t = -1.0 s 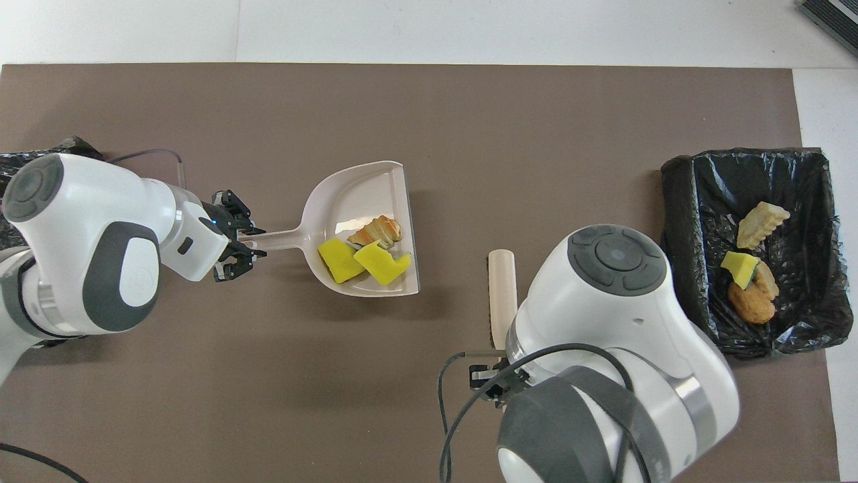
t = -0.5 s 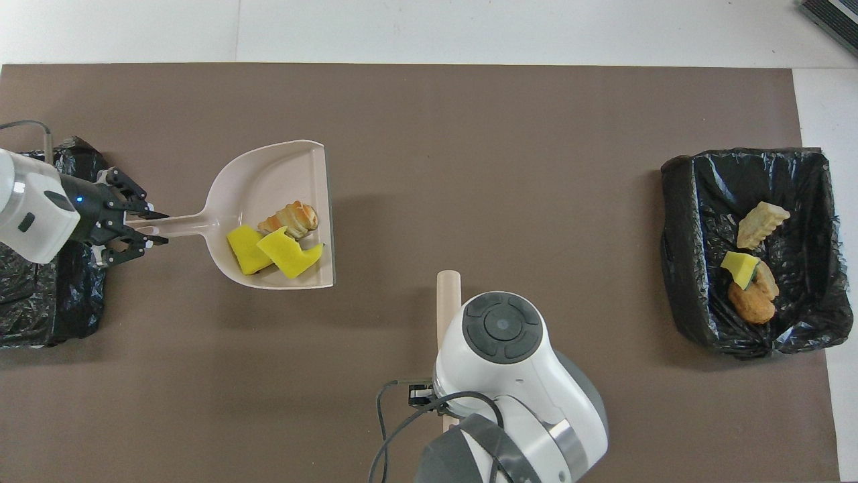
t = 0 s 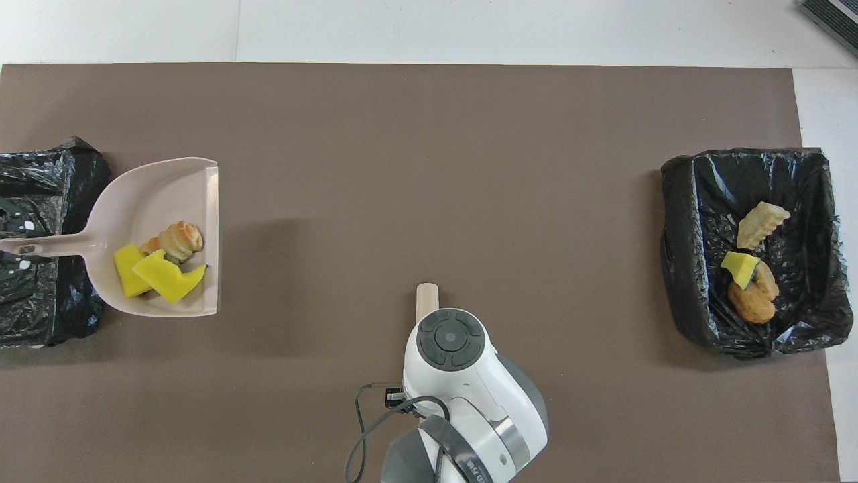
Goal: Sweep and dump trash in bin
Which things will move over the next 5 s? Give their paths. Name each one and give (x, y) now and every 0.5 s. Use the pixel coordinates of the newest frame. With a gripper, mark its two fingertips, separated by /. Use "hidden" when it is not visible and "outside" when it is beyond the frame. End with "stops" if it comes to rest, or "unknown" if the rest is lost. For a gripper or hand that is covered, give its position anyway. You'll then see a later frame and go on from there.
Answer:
beige dustpan: (152, 237) (40, 279) (10, 276) (3, 258) hidden hidden hidden hidden hidden (114, 196) (212, 169)
golden pastry piece: (176, 241) (52, 281) (7, 278) hidden (13, 241) (12, 241) (11, 240) (11, 240) (11, 240) hidden hidden
yellow sponge wedge: (169, 276) (46, 317) (6, 311) hidden (7, 282) (6, 280) (5, 279) (5, 279) (5, 279) (5, 279) hidden
yellow sponge block: (133, 270) (12, 314) hidden hidden hidden hidden hidden hidden hidden hidden hidden
robot's left gripper: (40, 258)/(41, 237) outside outside outside outside outside outside outside outside outside (126, 228)/(111, 212)
robot's right gripper: (435, 409)/(421, 408) (439, 413)/(425, 413) (448, 409)/(419, 410) (471, 368)/(419, 368) (569, 274)/(510, 269) (689, 230)/(623, 225) (855, 253)/(775, 249) outside/(814, 267) outside/(804, 258) stops

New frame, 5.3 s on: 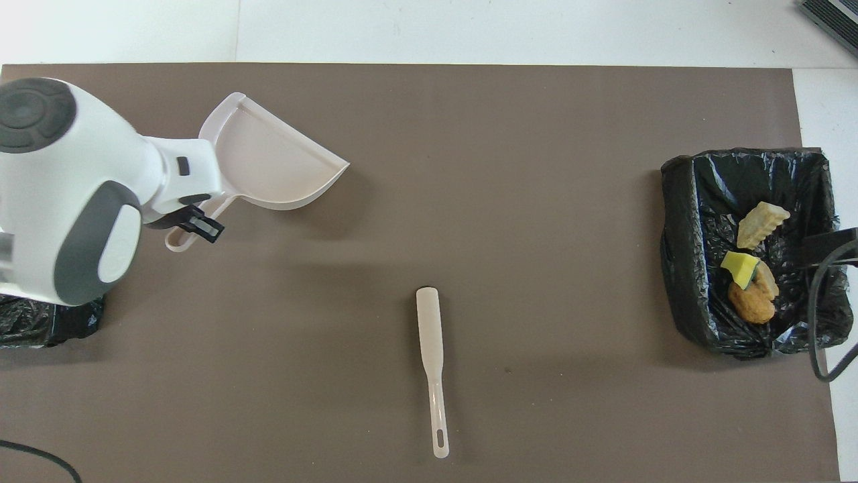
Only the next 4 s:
beige dustpan: (265, 158) (345, 152) (417, 165) (425, 174) stops
robot's left gripper: (208, 228)/(190, 217) (332, 225)/(314, 222) (416, 240)/(398, 238) (429, 243)/(391, 243) (375, 210)/(320, 216) (262, 187)/(203, 187) (142, 208)/(76, 202) (113, 242)/(41, 235) (100, 259)/(26, 250)

